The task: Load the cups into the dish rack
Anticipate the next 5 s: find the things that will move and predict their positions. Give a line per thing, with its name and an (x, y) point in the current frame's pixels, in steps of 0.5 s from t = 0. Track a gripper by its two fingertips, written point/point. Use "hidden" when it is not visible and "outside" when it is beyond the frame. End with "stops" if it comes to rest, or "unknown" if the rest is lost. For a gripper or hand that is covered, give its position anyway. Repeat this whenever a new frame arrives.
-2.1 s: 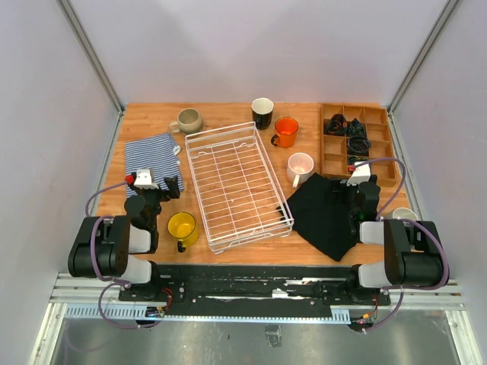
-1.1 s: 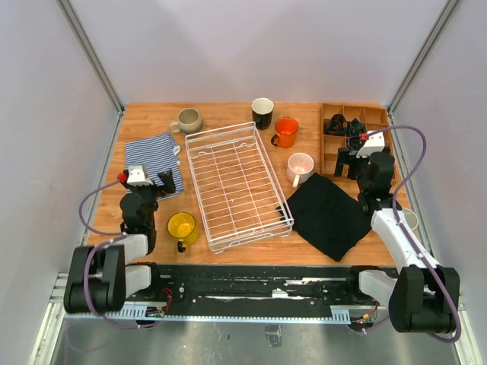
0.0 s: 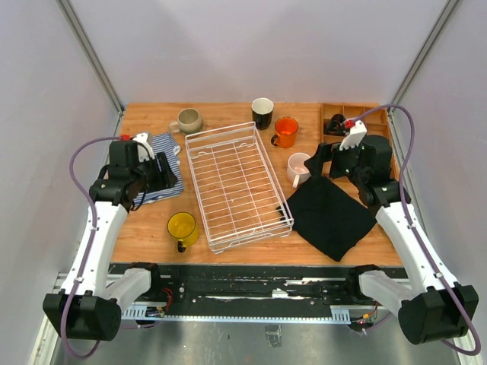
yellow mug: (183, 230) (183, 230) (183, 230) (183, 230) (181, 230) (184, 219) (196, 192) (207, 164) (242, 156) (247, 146) (245, 146)
robot's left gripper: (162, 182)/(178, 179) (178, 215)/(192, 210) (185, 228)/(198, 225) (187, 229)/(198, 227) (192, 229)/(196, 228) (191, 227)/(192, 226) (182, 191)/(183, 191) (210, 156)/(211, 156) (245, 149)/(245, 149) (245, 142)/(245, 142) (244, 144)/(244, 144)
robot's right gripper: (305, 162)/(329, 157) (305, 166)/(329, 161) (306, 172)/(330, 166) (307, 173)/(331, 167) (307, 172)/(332, 167) (306, 174)/(330, 169) (291, 188)/(311, 181) (264, 200)/(273, 194) (240, 189)/(243, 189) (234, 174)/(236, 174) (235, 169)/(237, 168)

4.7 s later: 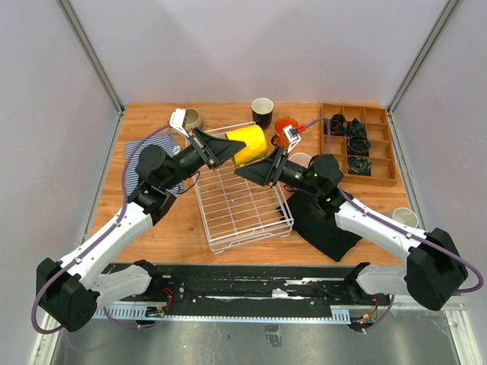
yellow mug: (247, 145) (244, 146) (243, 147) (242, 146) (238, 141) (232, 136) (235, 134) (244, 139) stops
robot's left gripper: (244, 142)/(244, 142) (243, 144)/(243, 144) (242, 144)/(242, 144) (242, 144)/(242, 144) (236, 148)/(239, 144) (192, 150)/(208, 137) (176, 163)/(200, 152) (178, 165)/(202, 154) (178, 159)/(201, 147) (176, 156)/(200, 147) (180, 156)/(204, 148)
robot's right gripper: (235, 170)/(238, 169) (234, 167)/(236, 167) (239, 163)/(240, 164) (236, 165)/(237, 166) (235, 164)/(236, 164) (229, 152)/(230, 152) (238, 153)/(240, 153) (248, 152)/(250, 152) (246, 155)/(249, 156) (241, 154)/(250, 154) (241, 151)/(254, 152)

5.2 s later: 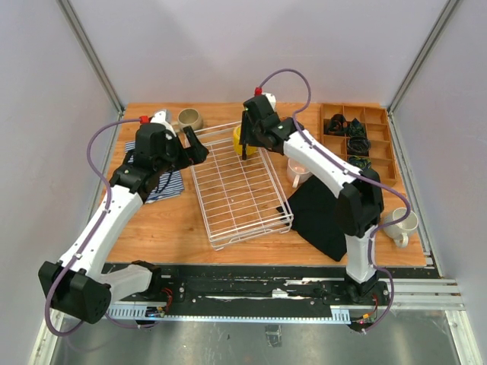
orange mug: hidden (285, 132) (285, 132) (285, 132) (283, 134) (275, 122) (260, 105) (232, 112) (227, 110) stops
robot's left gripper: (183, 157)/(207, 150) (195, 160)/(217, 154) (201, 154)/(222, 147) (201, 153)/(222, 146) (203, 153)/(223, 145) (227, 154)/(236, 146) (239, 145)/(241, 136) (242, 137)/(242, 128) (241, 133)/(237, 126) (238, 133)/(236, 128) (238, 134)/(238, 132)
robot's right gripper: (244, 139)/(256, 140) (297, 124)/(306, 128) (296, 131)/(305, 134) (294, 132)/(301, 135) (294, 135)/(295, 136) (297, 134)/(298, 135) (265, 107)/(265, 108) (237, 113)/(238, 114) (233, 111)/(233, 111) stops

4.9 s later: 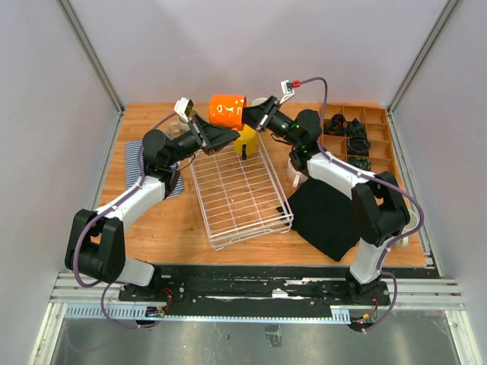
orange mug: (228, 112) (224, 112) (222, 113) (215, 124) (217, 131) (219, 138) (221, 144) stops
robot's left gripper: (238, 133)/(238, 132) (237, 133)/(236, 132) (231, 134)/(232, 133) (217, 144)/(220, 143) (218, 154)/(221, 154) (216, 161)/(219, 161) (219, 162)/(221, 162) (219, 160)/(222, 160) (218, 159)/(226, 158) (218, 156)/(226, 156) (220, 156)/(229, 155)
robot's right gripper: (233, 112)/(233, 112) (233, 118)/(235, 119) (271, 129)/(275, 132) (285, 125)/(294, 126) (286, 132)/(296, 132) (287, 132)/(297, 132) (289, 132)/(299, 133) stops

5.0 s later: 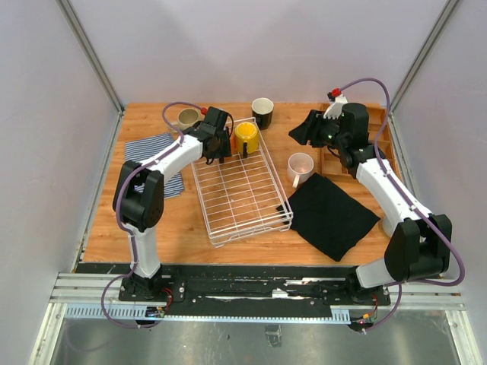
black mug with white interior: (263, 113) (263, 113) (263, 113) (263, 113) (263, 113) (262, 114) (263, 114) (265, 115) (277, 116) (272, 105) (239, 116)
robot's left gripper: (220, 156)/(229, 155) (214, 155)/(231, 152) (202, 148)/(223, 144) (194, 146)/(217, 140) (190, 149)/(213, 143) (188, 147)/(211, 140) (187, 146)/(210, 139) (189, 144)/(212, 137) (206, 134)/(226, 129) (231, 144)/(242, 140) (239, 136)/(247, 134)
robot's right gripper: (290, 133)/(301, 133) (291, 133)/(304, 134) (277, 112)/(294, 117) (271, 108)/(283, 116) (266, 111)/(275, 118) (265, 108)/(274, 115) (269, 114)/(275, 119) (275, 119)/(275, 120) (288, 120)/(289, 120) (282, 109)/(283, 110) (248, 120)/(248, 120)

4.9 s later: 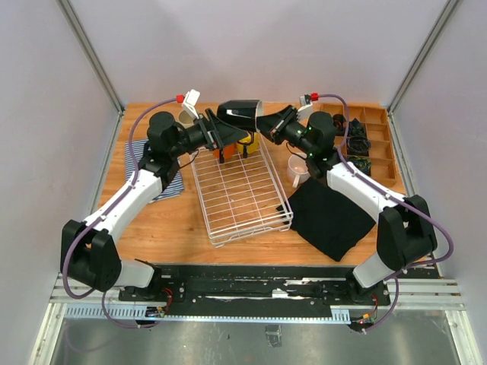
black mug with white interior: (240, 116) (232, 113) (231, 111) (233, 112) (236, 118) (245, 131) (252, 143) (253, 148) (253, 153) (252, 157) (254, 157)
robot's left gripper: (238, 135)/(247, 133) (244, 133)/(248, 130) (245, 134)/(245, 131) (243, 133)/(243, 132) (244, 136)/(244, 135) (244, 149)/(246, 149) (253, 162)/(255, 162) (252, 168)/(256, 168) (247, 169)/(251, 169) (245, 174)/(249, 175) (248, 173)/(251, 174)
robot's right gripper: (250, 120)/(250, 120) (241, 117)/(241, 117) (239, 116)/(239, 116) (240, 118)/(240, 119) (240, 122)/(240, 125) (277, 135)/(278, 141) (302, 128)/(315, 140) (313, 132)/(330, 139) stops

